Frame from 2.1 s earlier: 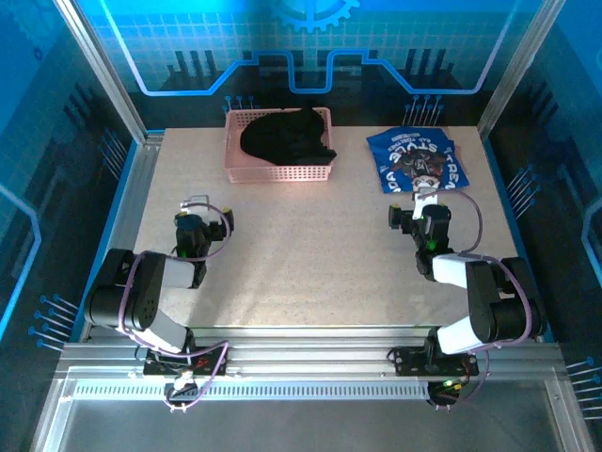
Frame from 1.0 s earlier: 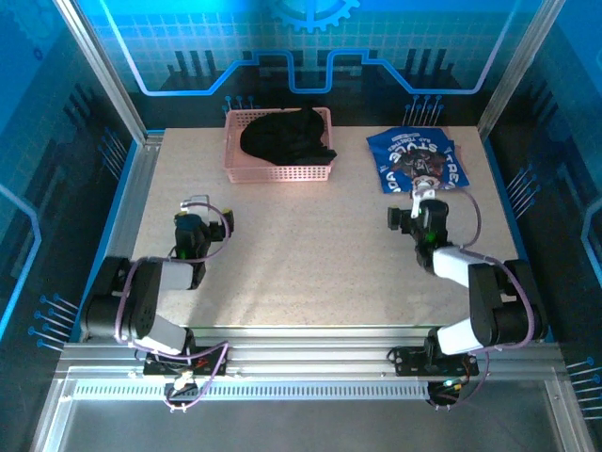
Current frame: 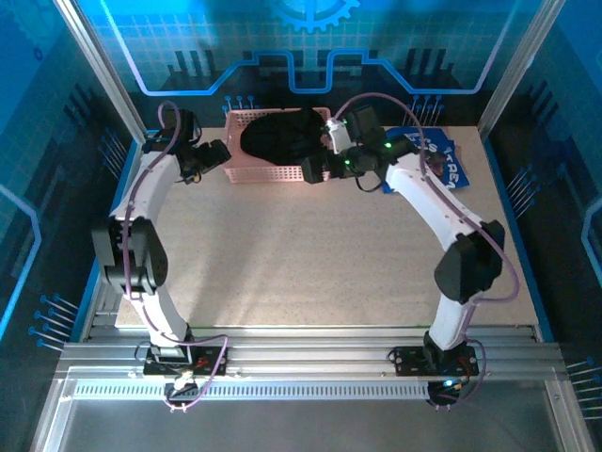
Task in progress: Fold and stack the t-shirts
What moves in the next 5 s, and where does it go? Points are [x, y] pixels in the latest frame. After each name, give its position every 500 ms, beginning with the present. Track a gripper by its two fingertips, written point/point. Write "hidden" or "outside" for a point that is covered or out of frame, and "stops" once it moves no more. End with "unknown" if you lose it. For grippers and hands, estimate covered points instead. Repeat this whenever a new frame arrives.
pink plastic basket: [278, 145] [278, 145] [278, 145] [278, 145] [278, 145] [276, 158] [275, 180] [279, 196] [261, 184] [215, 174] [169, 163]
black t-shirt: [287, 138] [287, 138] [287, 138] [287, 138] [287, 138] [284, 150] [282, 171] [288, 186] [292, 166] [306, 183] [320, 200]
robot's left gripper: [200, 172]/[224, 158] [216, 177]/[229, 168] [219, 194]/[226, 190] [215, 186]/[227, 177] [218, 166]/[229, 157] [226, 175]/[229, 173] [230, 218]/[233, 217] [231, 233]/[234, 232] [220, 215]/[222, 213] [177, 208]/[178, 205] [169, 200]/[170, 197]
robot's right gripper: [306, 173]/[335, 167] [280, 160]/[308, 157] [280, 160]/[308, 159] [280, 162]/[308, 161] [282, 172]/[310, 170] [280, 160]/[309, 158] [275, 175]/[304, 168] [295, 199]/[306, 196] [278, 102]/[280, 102] [355, 78]/[358, 78] [321, 170]/[323, 169]

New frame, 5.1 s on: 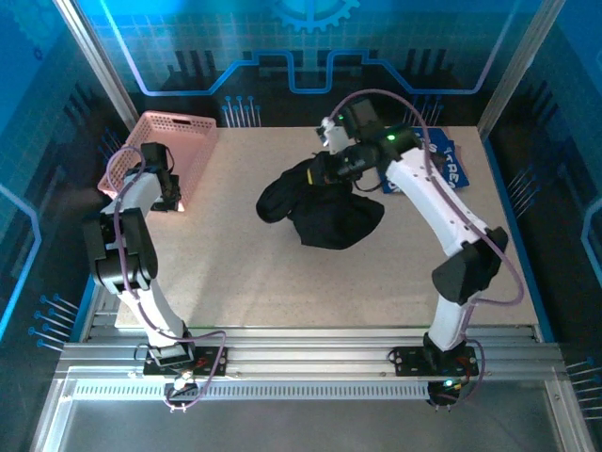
black t-shirt: [323, 203] [295, 244] [295, 244] [295, 244] [295, 222] [294, 199] [294, 186] [299, 206] [303, 226] [303, 234] [300, 235]
robot's left gripper: [171, 201]/[171, 198] [179, 196]/[186, 165] [231, 219]/[251, 196] [252, 258]/[266, 242] [265, 251]/[265, 250] [249, 188]/[249, 187] [219, 143]/[219, 143] [240, 177]/[241, 177] [264, 266]/[277, 256] [224, 251]/[244, 227] [205, 257]/[223, 234]
robot's right gripper: [311, 180]/[314, 180] [292, 209]/[309, 209] [335, 231]/[353, 231] [334, 258]/[348, 261] [335, 263]/[336, 263] [348, 182]/[348, 182] [378, 149]/[378, 149] [389, 179]/[389, 179] [388, 205]/[396, 209] [352, 219]/[370, 222] [337, 246]/[356, 250]

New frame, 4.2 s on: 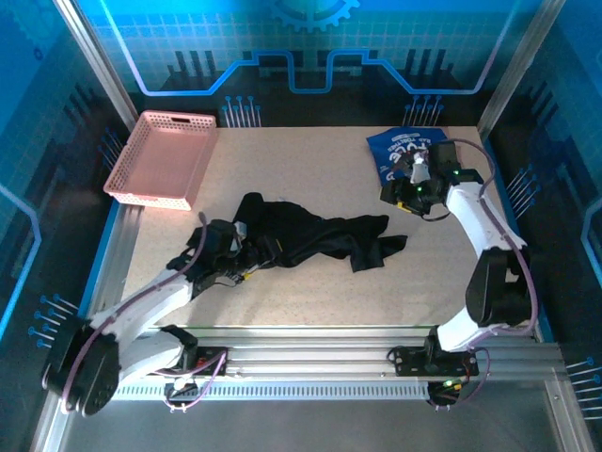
black t-shirt: [305, 234] [302, 234] [299, 235] [297, 235] [297, 235] [298, 236] [306, 231] [305, 185] [312, 205] [318, 229] [318, 229]
robot's left gripper: [257, 266]/[278, 250] [208, 253]/[227, 227] [198, 260]/[216, 237] [195, 251]/[205, 236] [202, 243]/[203, 243] [204, 241]/[204, 241] [203, 238]/[204, 238] [185, 165]/[185, 165] [193, 179]/[193, 179] [218, 253]/[218, 253] [218, 260]/[218, 259]
robot's right gripper: [382, 198]/[397, 205] [339, 232]/[357, 236] [338, 246]/[358, 250] [342, 244]/[362, 247] [352, 238]/[373, 243] [357, 237]/[376, 243] [367, 223]/[368, 223] [405, 147]/[406, 147] [403, 185]/[408, 186] [385, 224]/[404, 231] [275, 241]/[291, 231]

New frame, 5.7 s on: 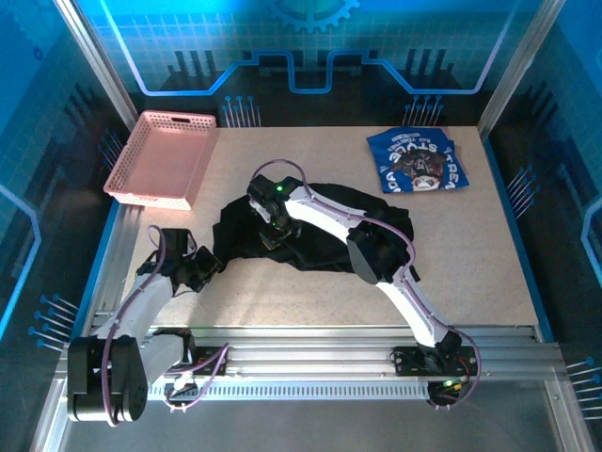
black t-shirt: [318, 229] [318, 229] [318, 220] [320, 188] [322, 149] [311, 130] [314, 194] [314, 224] [309, 201] [308, 232] [305, 246]
robot's left gripper: [218, 267]/[219, 267] [218, 267]/[219, 267] [215, 249]/[215, 249] [201, 148]/[202, 148] [203, 78]/[203, 78] [187, 42]/[188, 42] [217, 168]/[217, 168] [231, 218]/[232, 218] [222, 163]/[223, 163] [233, 260]/[233, 260] [216, 287]/[216, 287]
robot's right gripper: [273, 243]/[285, 235] [284, 231]/[290, 228] [309, 190]/[309, 190] [381, 131]/[382, 132] [403, 68]/[403, 68] [412, 64]/[413, 64] [402, 186]/[402, 186] [393, 211]/[393, 211] [390, 159]/[391, 159] [389, 254]/[390, 254] [372, 278]/[372, 278]

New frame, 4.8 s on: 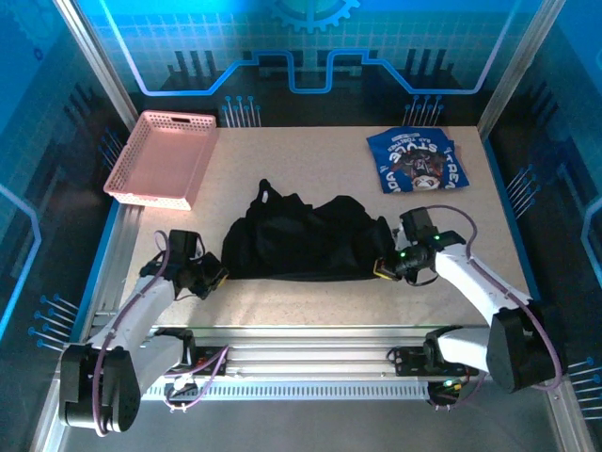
black t-shirt: [306, 241] [303, 252] [308, 252] [309, 248] [291, 240] [291, 240] [291, 240] [291, 240] [300, 221] [309, 202] [296, 188]
robot's left gripper: [223, 275]/[223, 275] [193, 299]/[208, 276] [224, 268]/[238, 248] [241, 241]/[241, 241] [220, 220]/[232, 203] [208, 275]/[222, 256] [191, 283]/[206, 265] [191, 275]/[201, 262] [198, 260]/[198, 260] [173, 149]/[173, 149] [127, 58]/[127, 57]
robot's right gripper: [379, 271]/[379, 271] [380, 288]/[386, 289] [372, 262]/[393, 267] [393, 251]/[413, 259] [392, 256]/[407, 264] [383, 277]/[394, 283] [387, 278]/[388, 278] [387, 276]/[388, 276] [386, 242]/[386, 243] [414, 177]/[414, 177] [455, 130]/[455, 130]

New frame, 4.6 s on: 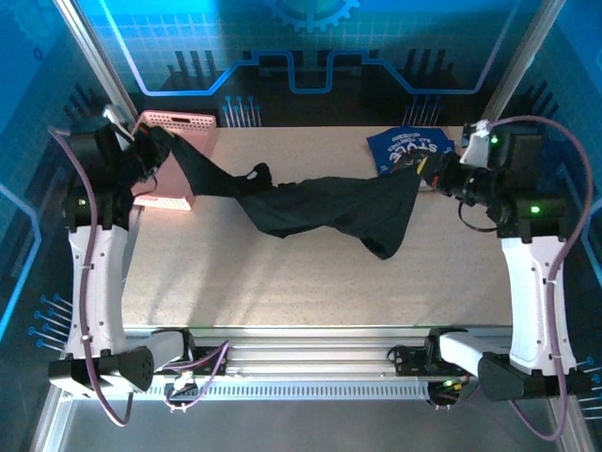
black t-shirt: [310, 199] [292, 185] [274, 172] [265, 177] [258, 190] [267, 186] [256, 183] [248, 225] [274, 240] [298, 213] [311, 216]
robot's left gripper: [168, 134]/[168, 134] [118, 43]/[118, 42] outside outside outside outside [59, 24]/[59, 24] [26, 39]/[27, 40] [117, 29]/[117, 29] [210, 68]/[210, 68] [209, 83]/[230, 67]
robot's right gripper: [421, 167]/[422, 167] [461, 125]/[461, 125] [477, 100]/[478, 100] [493, 127]/[493, 127] [503, 123]/[503, 123] [481, 119]/[481, 119] [491, 152]/[491, 152] [503, 175]/[504, 174] [454, 168]/[455, 168] [436, 158]/[437, 159] [419, 121]/[435, 138]

